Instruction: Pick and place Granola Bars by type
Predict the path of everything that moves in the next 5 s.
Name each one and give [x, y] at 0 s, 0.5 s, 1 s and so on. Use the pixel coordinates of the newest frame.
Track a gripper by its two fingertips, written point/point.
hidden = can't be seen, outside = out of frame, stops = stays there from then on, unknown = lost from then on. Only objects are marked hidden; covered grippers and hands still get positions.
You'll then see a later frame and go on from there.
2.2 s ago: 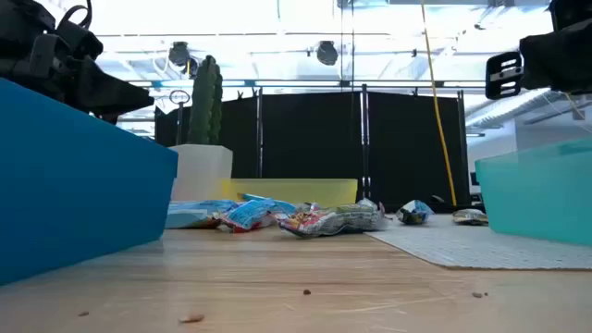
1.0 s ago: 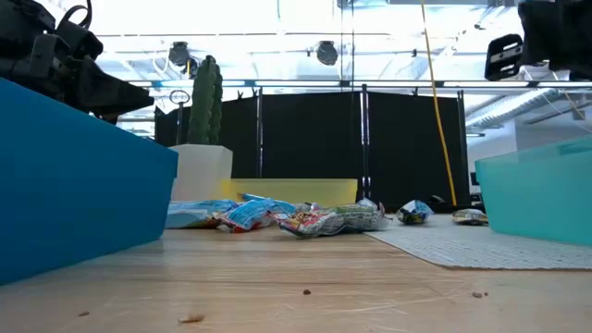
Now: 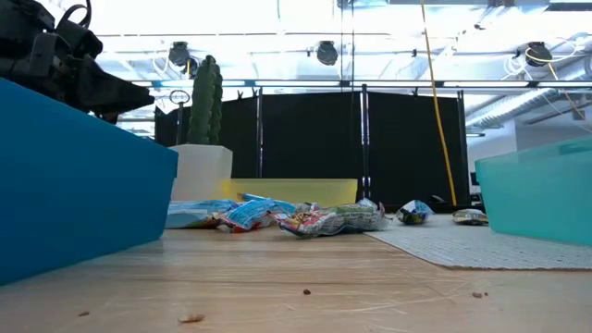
teal-wrapped granola bar: [474, 217] [474, 217] [474, 217] [474, 217] [474, 217] [474, 217] [474, 217] [474, 216] [456, 176] [446, 68] hidden
right gripper: outside outside outside [417, 100]/[459, 102] [432, 156]/[475, 159] [439, 182]/[483, 184] [449, 194]/[483, 196] [459, 206]/[482, 208] [456, 175]/[466, 177] [445, 69]/[452, 69] outside

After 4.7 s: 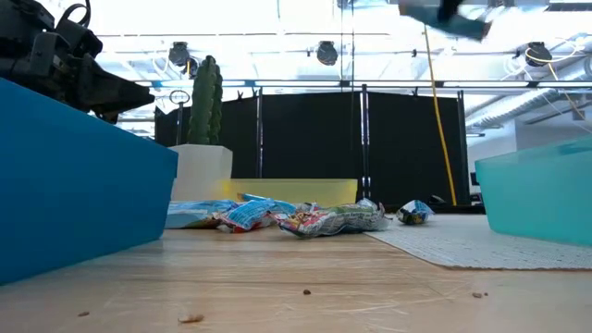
teal-wrapped granola bar: [445, 19] hidden hidden hidden hidden [549, 98] [549, 121] [549, 151] [549, 162] hidden hidden
right gripper: [441, 19]/[449, 18] outside outside outside outside [567, 104]/[576, 100] [566, 128]/[577, 125] [571, 159]/[581, 156] [572, 173]/[583, 171] [572, 188]/[586, 187] [573, 204]/[589, 203]

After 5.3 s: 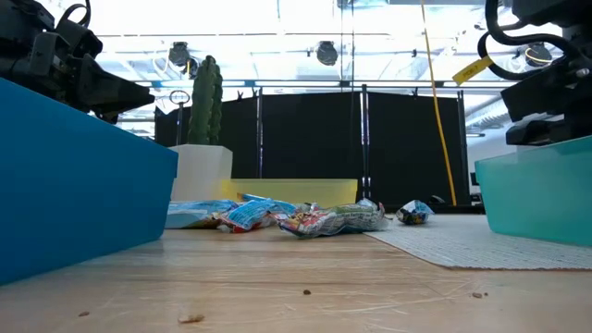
right gripper: [574, 213]/[590, 213] [574, 198]/[590, 200] [585, 146]/[590, 147] [590, 89]/[590, 82] outside outside [502, 43]/[544, 27] [471, 94]/[505, 85] [426, 123]/[457, 129] [397, 138]/[426, 144] [368, 153]/[395, 159]

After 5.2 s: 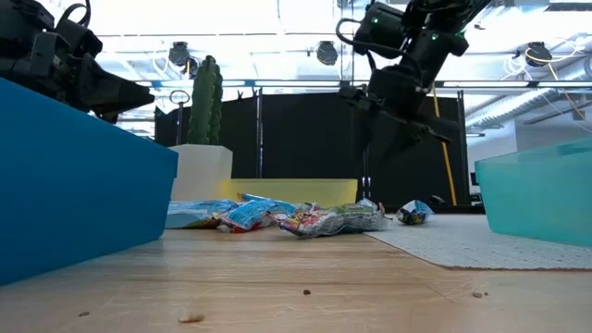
white and green granola bar: [367, 212] [367, 212] [367, 212] [368, 212] [368, 212] [364, 203] [365, 128] [386, 62] [412, 1] [445, 1] [485, 2]
right gripper: [356, 159]/[382, 165] [350, 169]/[376, 177] [348, 193]/[378, 202] [355, 205]/[378, 210] [363, 210]/[376, 212] [364, 201]/[371, 204] [364, 131]/[369, 135] outside outside outside outside

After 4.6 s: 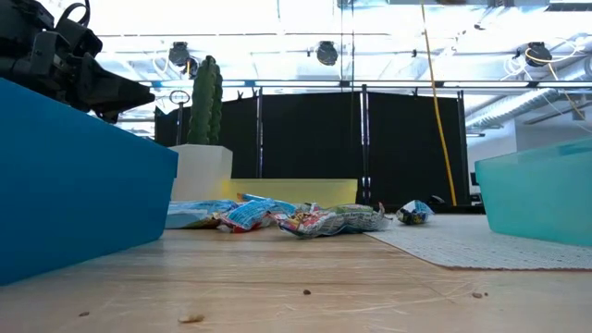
white and green granola bar: [451, 1] [494, 3] [536, 5] [560, 31] [585, 120] hidden hidden hidden hidden hidden hidden
right gripper: outside outside [555, 2]/[570, 2] [564, 19]/[581, 17] outside outside outside outside [590, 185]/[590, 185] [588, 143]/[590, 143] [512, 84]/[563, 68]

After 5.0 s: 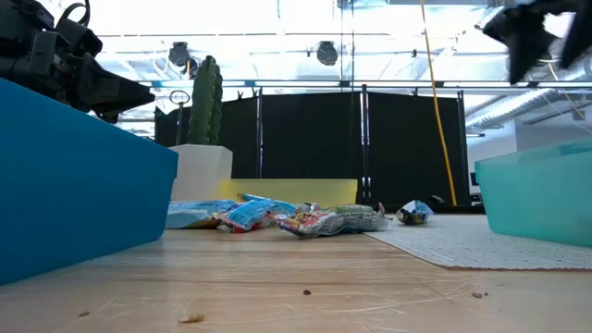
right gripper: [512, 84]/[563, 68] [438, 16]/[467, 0] [383, 27]/[408, 20] [328, 39]/[348, 39] [274, 50]/[289, 59] [271, 98]/[283, 107] [268, 146]/[278, 154] [272, 176]/[277, 185] [279, 193]/[282, 201] [284, 204]/[287, 211] [286, 207]/[290, 214]

